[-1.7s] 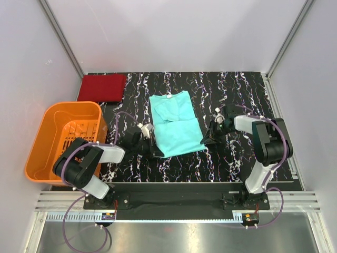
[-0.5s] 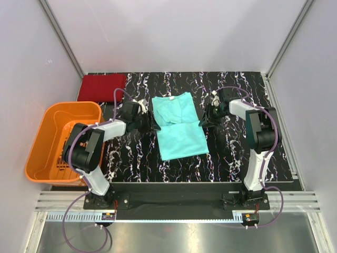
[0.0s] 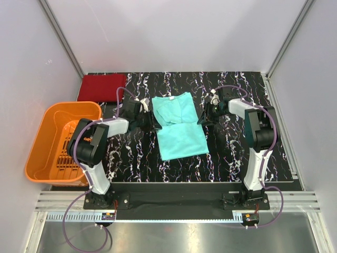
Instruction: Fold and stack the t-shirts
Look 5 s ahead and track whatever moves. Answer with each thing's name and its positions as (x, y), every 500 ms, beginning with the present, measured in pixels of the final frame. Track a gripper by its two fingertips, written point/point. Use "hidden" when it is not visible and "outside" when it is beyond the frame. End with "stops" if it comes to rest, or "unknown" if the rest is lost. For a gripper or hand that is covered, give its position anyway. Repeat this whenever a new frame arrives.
turquoise t-shirt: (179, 127) (179, 127) (179, 126) (178, 124) (178, 124) (178, 124) (178, 124) (176, 127) (176, 128) (177, 131) (178, 134)
robot's left gripper: (159, 129)/(162, 127) (160, 128)/(160, 128) (160, 122)/(160, 122) (160, 123)/(160, 123) (156, 120)/(160, 119) (164, 148)/(164, 148) (164, 150)/(164, 150) (162, 153)/(163, 153) (168, 105)/(168, 105) (173, 119)/(173, 119) (173, 126)/(173, 126)
robot's right gripper: (198, 123)/(202, 125) (199, 122)/(199, 122) (199, 120)/(199, 120) (198, 119)/(198, 119) (200, 117)/(207, 118) (180, 143)/(180, 143) (183, 155)/(183, 155) (197, 155)/(198, 156) (189, 120)/(191, 121) (188, 122)/(190, 123) (187, 124)/(189, 125)

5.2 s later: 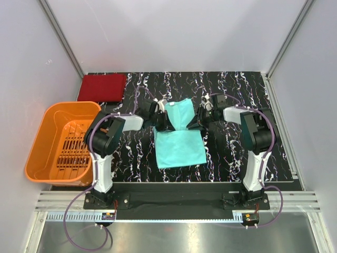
turquoise t-shirt: (179, 135) (180, 142) (179, 142) (179, 141) (183, 141) stops
robot's left gripper: (175, 131)/(175, 131) (170, 133)/(172, 132) (164, 136)/(166, 136) (160, 142)/(162, 141) (154, 146)/(158, 145) (153, 168)/(158, 165) (159, 169)/(164, 165) (160, 169)/(164, 165) (159, 172)/(164, 168) (160, 173)/(164, 168) (158, 172)/(161, 170)
robot's right gripper: (187, 127)/(189, 129) (190, 139)/(192, 140) (191, 136)/(194, 137) (194, 140)/(198, 142) (200, 140)/(212, 146) (208, 166)/(213, 171) (204, 167)/(210, 174) (203, 168)/(208, 173) stops

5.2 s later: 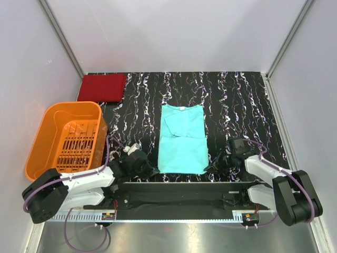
turquoise t-shirt: (183, 140) (181, 145) (178, 153) (177, 144) (176, 134) (178, 126) (179, 121) (172, 143) (170, 151) (170, 147) (169, 137)
robot's left gripper: (159, 171)/(159, 171) (160, 177)/(160, 177) (162, 187)/(162, 187) (156, 155)/(156, 155) (151, 135)/(151, 135) (156, 119)/(156, 119) (154, 123)/(154, 123) (146, 150)/(146, 150) (143, 161)/(143, 161) (149, 132)/(149, 132) (144, 113)/(147, 111)
robot's right gripper: (205, 170)/(205, 170) (202, 170)/(202, 170) (204, 179)/(204, 179) (196, 155)/(196, 155) (195, 139)/(195, 139) (198, 129)/(198, 129) (200, 131)/(200, 131) (193, 160)/(193, 160) (195, 169)/(195, 169) (194, 142)/(194, 142) (194, 108)/(199, 116)

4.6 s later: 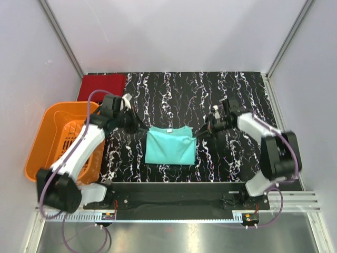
turquoise t-shirt: (171, 146) (169, 135) (169, 135) (170, 139) (172, 147) (174, 152) (174, 152) (175, 153) (168, 143) (148, 113) (135, 99)
robot's left gripper: (148, 129)/(148, 129) (142, 112)/(147, 108) (146, 121)/(152, 119) (152, 142)/(154, 141) (153, 161)/(156, 160) (142, 136)/(153, 133) (147, 137)/(158, 135) (156, 138)/(163, 137) (158, 137)/(158, 137) (141, 98)/(141, 98) (129, 78)/(129, 78)
robot's right gripper: (194, 138)/(194, 138) (195, 106)/(200, 115) (190, 113)/(199, 118) (185, 136)/(188, 137) (190, 154)/(193, 156) (191, 138)/(203, 140) (193, 142)/(205, 144) (192, 140)/(204, 142) (192, 142)/(204, 144) (192, 146)/(205, 149) (192, 146)/(206, 150)

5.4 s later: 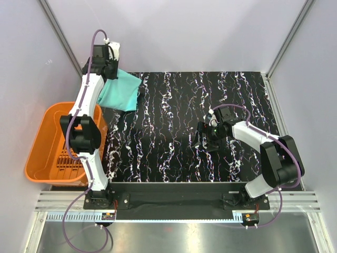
turquoise t-shirt: (120, 91) (116, 83) (112, 80) (108, 81) (104, 80) (105, 81) (104, 83) (99, 88) stops
robot's left gripper: (114, 74)/(114, 74) (109, 62)/(109, 62) (106, 65)/(106, 65) (98, 66)/(98, 66) (93, 64)/(93, 64) (96, 65)/(96, 65) (96, 67)/(96, 67) (84, 63)/(97, 62) (98, 59)/(113, 59) (130, 92)/(143, 93) (153, 154)/(158, 158)
robot's right gripper: (192, 146)/(206, 150) (192, 147)/(206, 151) (192, 147)/(206, 151) (192, 147)/(205, 151) (191, 148)/(205, 151) (191, 147)/(204, 151) (190, 147)/(203, 151) (189, 146)/(202, 150) (191, 144)/(204, 148) (191, 147)/(204, 152) (194, 158)/(201, 166)

